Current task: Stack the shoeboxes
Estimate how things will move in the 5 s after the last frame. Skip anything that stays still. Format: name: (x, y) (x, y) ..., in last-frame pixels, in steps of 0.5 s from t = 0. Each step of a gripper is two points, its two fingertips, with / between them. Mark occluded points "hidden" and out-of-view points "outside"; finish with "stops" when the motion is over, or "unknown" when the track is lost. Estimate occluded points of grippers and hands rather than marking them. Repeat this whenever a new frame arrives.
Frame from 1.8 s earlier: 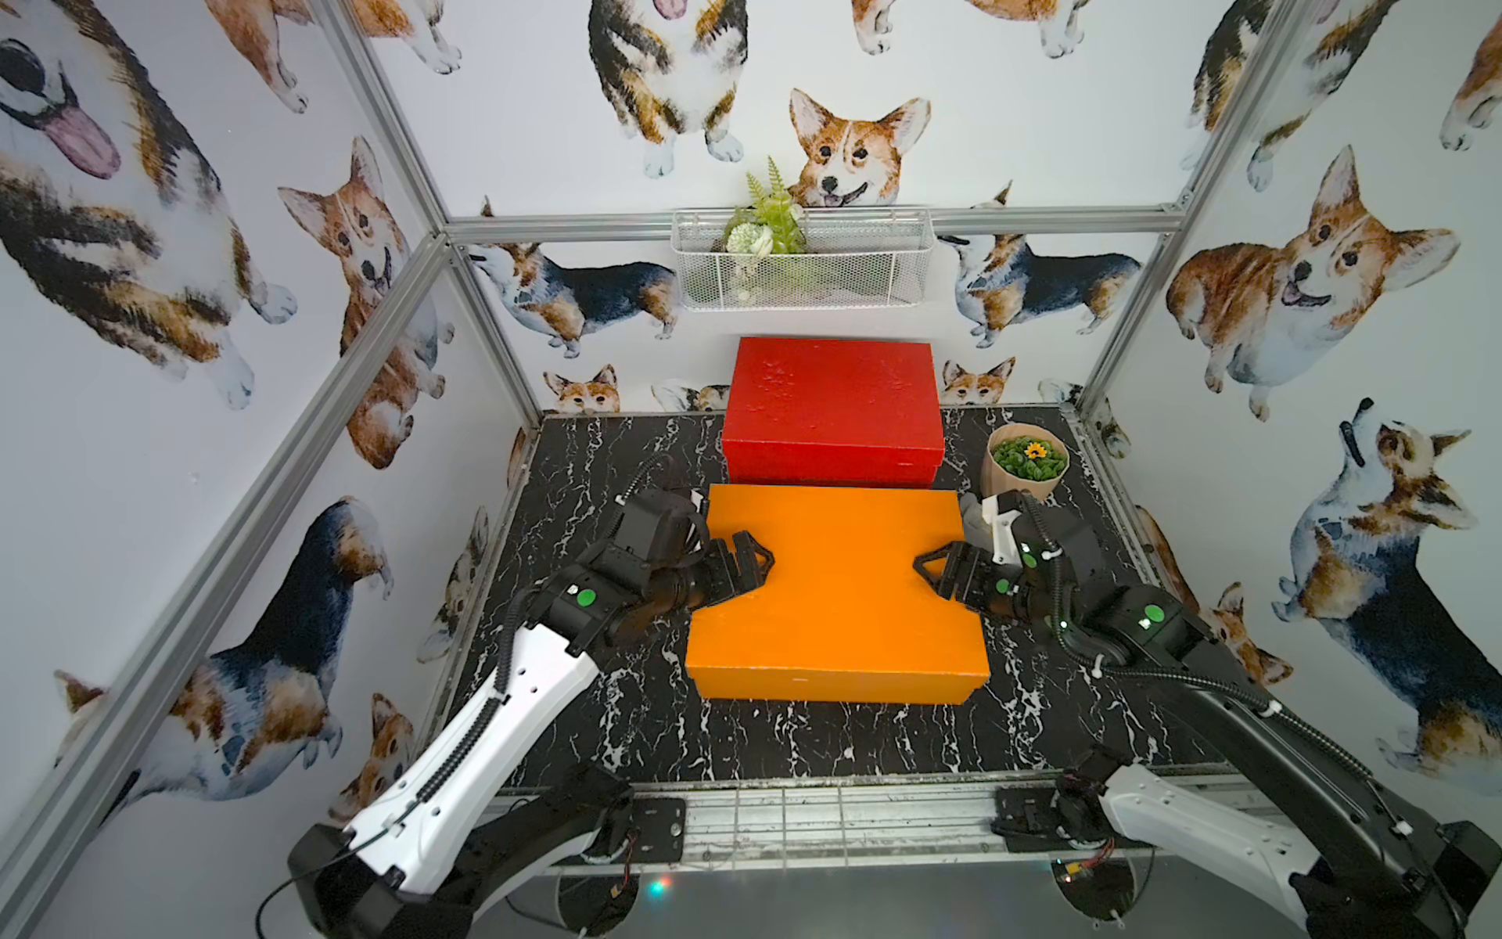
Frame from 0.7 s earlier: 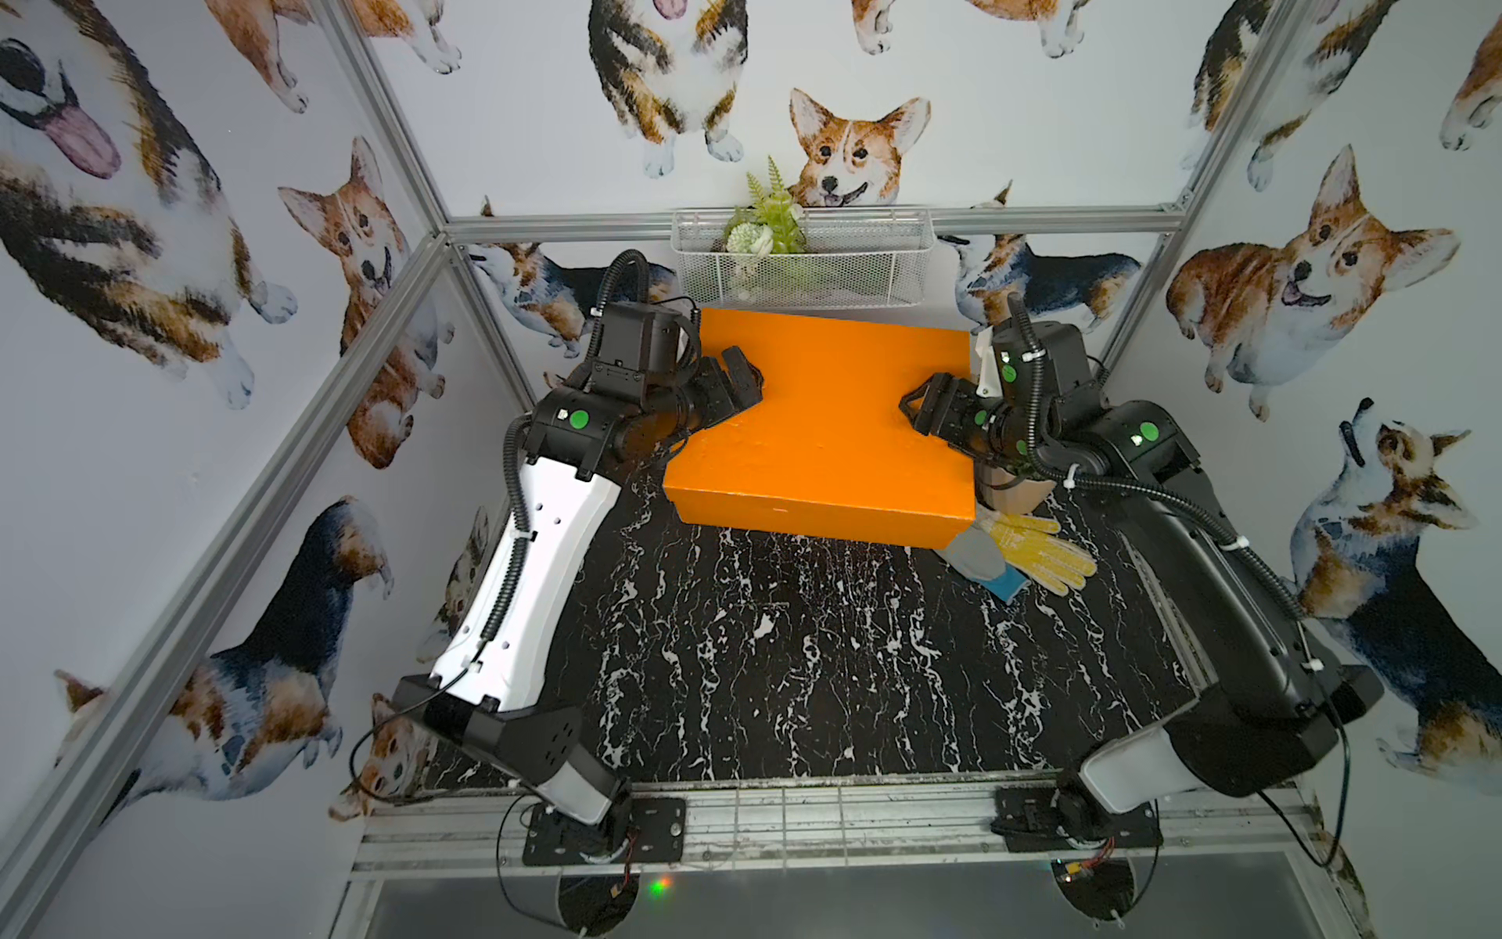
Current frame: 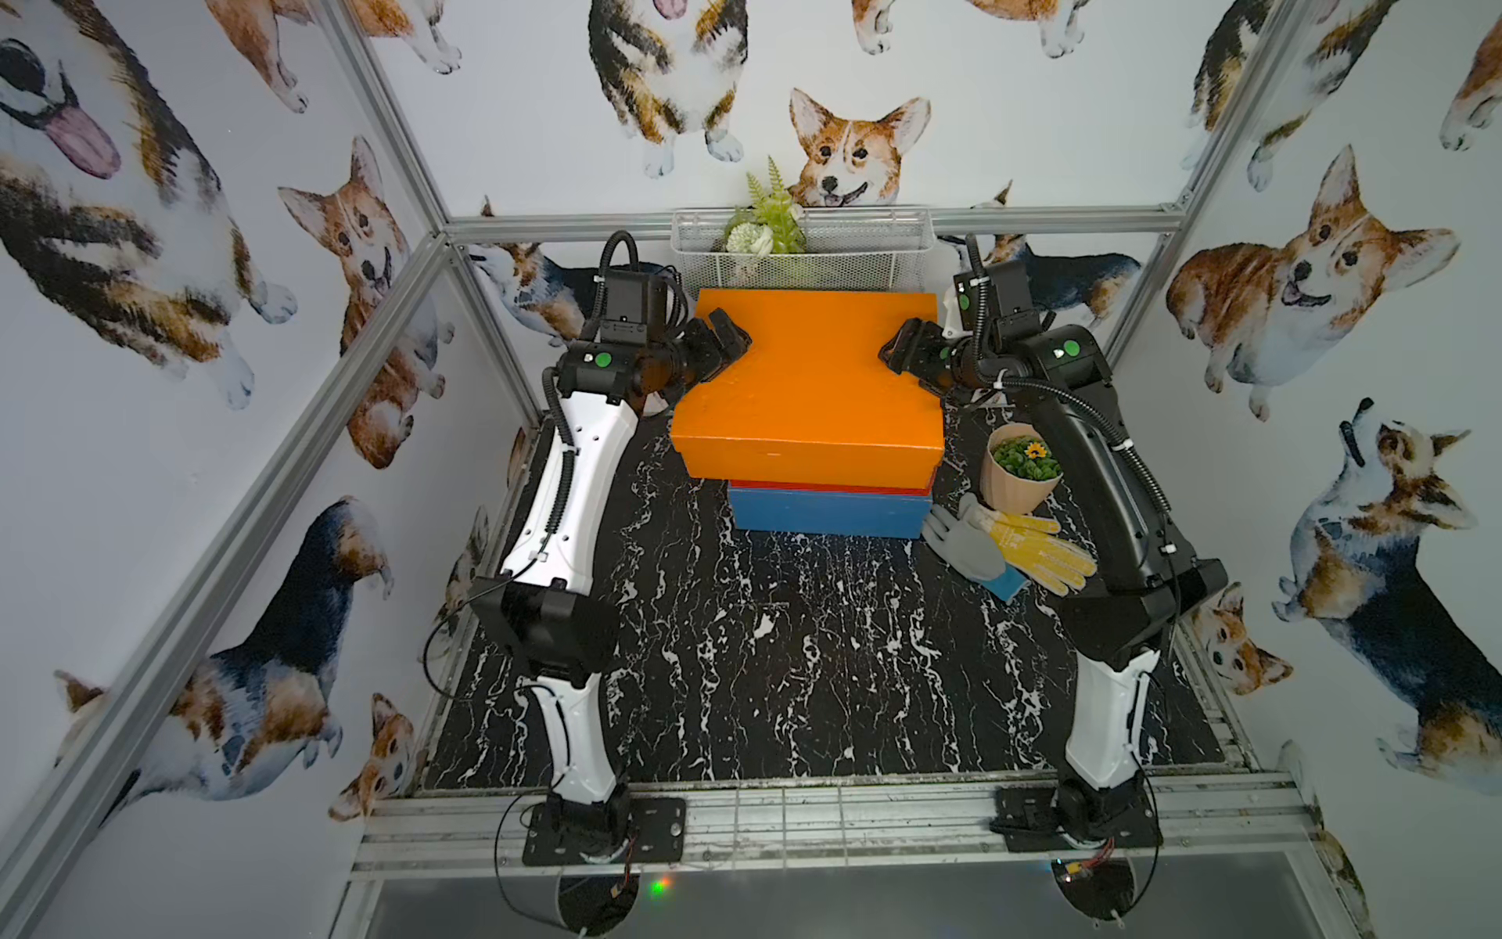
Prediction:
robot's left gripper: (711, 377)/(754, 339) (714, 380)/(752, 341) (713, 372)/(748, 335) (721, 372)/(749, 334) (720, 360)/(741, 320) (700, 366)/(719, 325) (724, 370)/(743, 330) (713, 362)/(729, 321) (638, 408)/(650, 367) (676, 466)/(684, 439) (703, 472)/(708, 453)
robot's right gripper: (876, 355)/(913, 378) (877, 362)/(909, 385) (877, 355)/(910, 381) (887, 344)/(920, 373) (896, 334)/(936, 366) (923, 337)/(965, 368) (920, 363)/(951, 387) (922, 345)/(958, 374) (1010, 356)/(1039, 388) (987, 436)/(1006, 465) (952, 461)/(963, 478)

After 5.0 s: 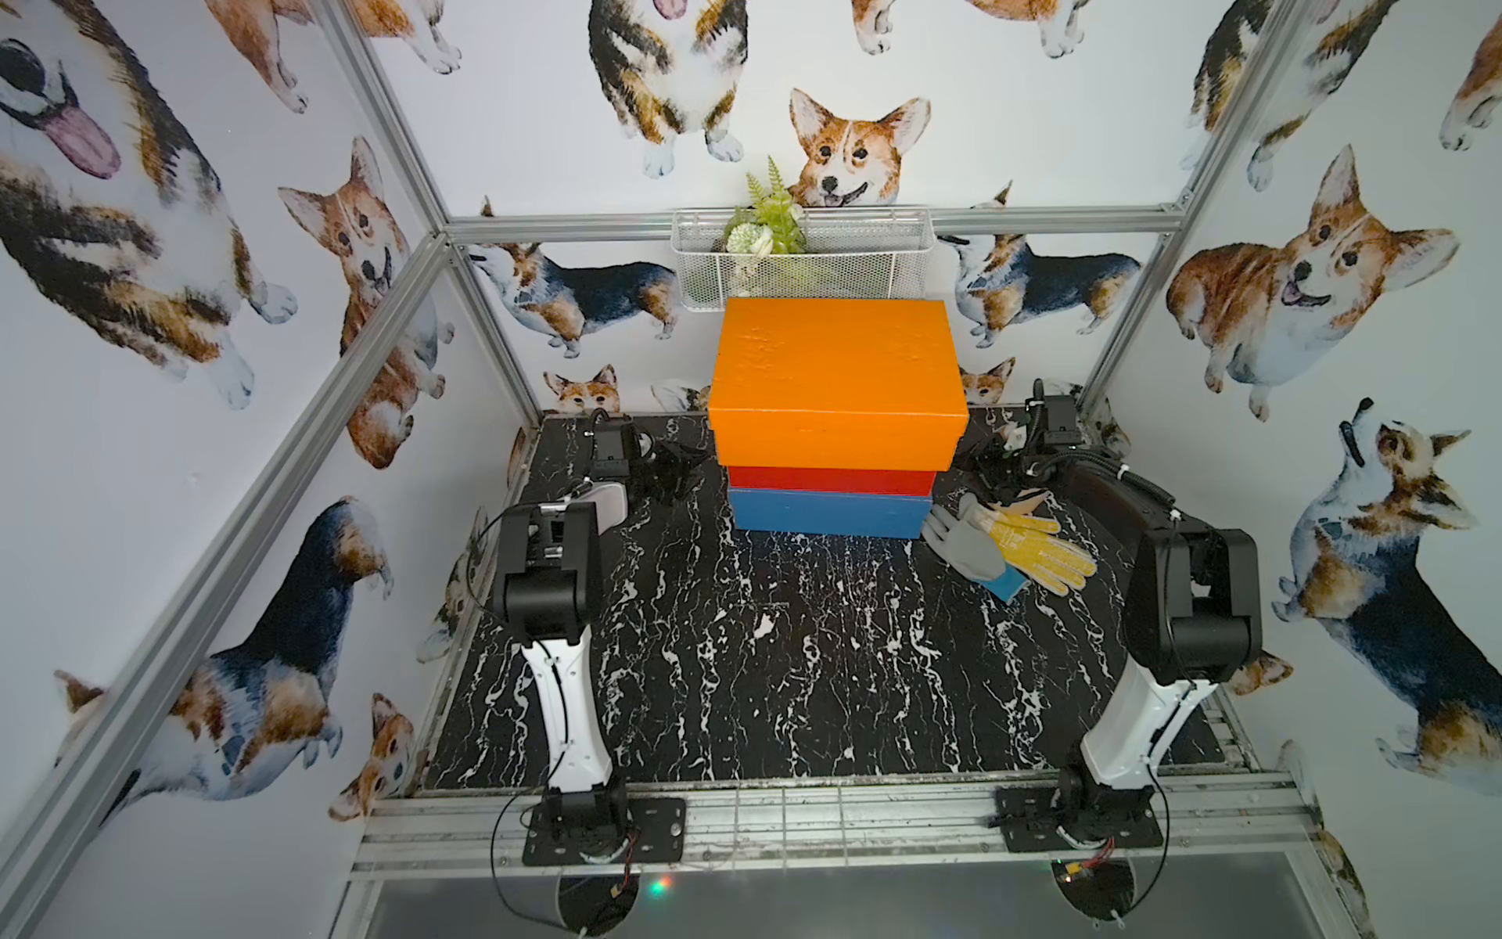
orange shoebox: (838, 387) (838, 387) (839, 391) (844, 398) (830, 416) (821, 427) (821, 427) (821, 426) (819, 418) (815, 408) (814, 406)
red shoebox: (833, 416) (833, 416) (834, 423) (838, 431) (825, 449) stops
blue shoebox: (829, 467) (829, 467) (829, 475) (833, 484) (822, 498) stops
robot's left gripper: (704, 473)/(709, 454) (726, 484)/(732, 468) (728, 509)/(733, 493) (729, 519)/(736, 503) (719, 537)/(726, 521) (671, 548)/(685, 513) (630, 540)/(660, 507) (672, 528)/(707, 502) (675, 500)/(711, 470) (677, 493)/(713, 463) (651, 446)/(685, 415)
robot's right gripper: (951, 462)/(961, 478) (932, 482)/(940, 494) (929, 503)/(938, 515) (936, 505)/(946, 517) (928, 522)/(939, 534) (945, 512)/(960, 530) (999, 503)/(1020, 525) (948, 495)/(972, 512) (935, 473)/(960, 491) (935, 469)/(961, 487) (980, 436)/(1005, 458)

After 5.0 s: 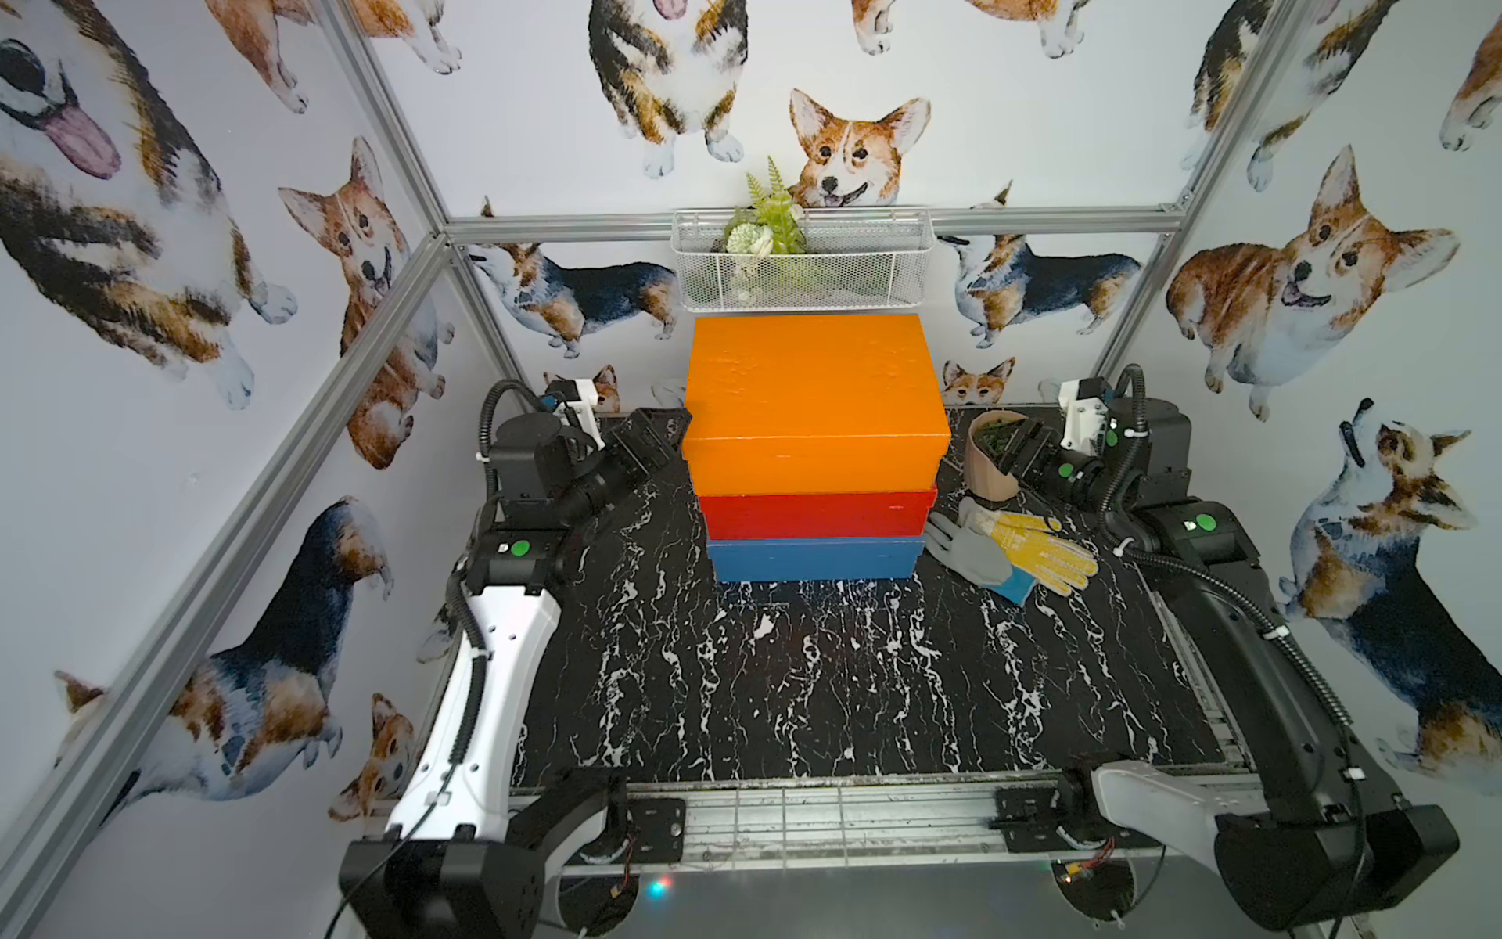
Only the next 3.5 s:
robot's left gripper: (654, 445)/(687, 414) (684, 420)/(714, 388) (697, 416)/(726, 384) (588, 460)/(630, 426) (564, 589)/(618, 562) (599, 576)/(655, 567) (603, 540)/(660, 534) (602, 541)/(659, 535)
robot's right gripper: (978, 433)/(1003, 455) (948, 400)/(969, 424) (941, 397)/(961, 420) (1043, 418)/(1075, 456) (1010, 547)/(1063, 563) (1002, 543)/(1058, 550) stops

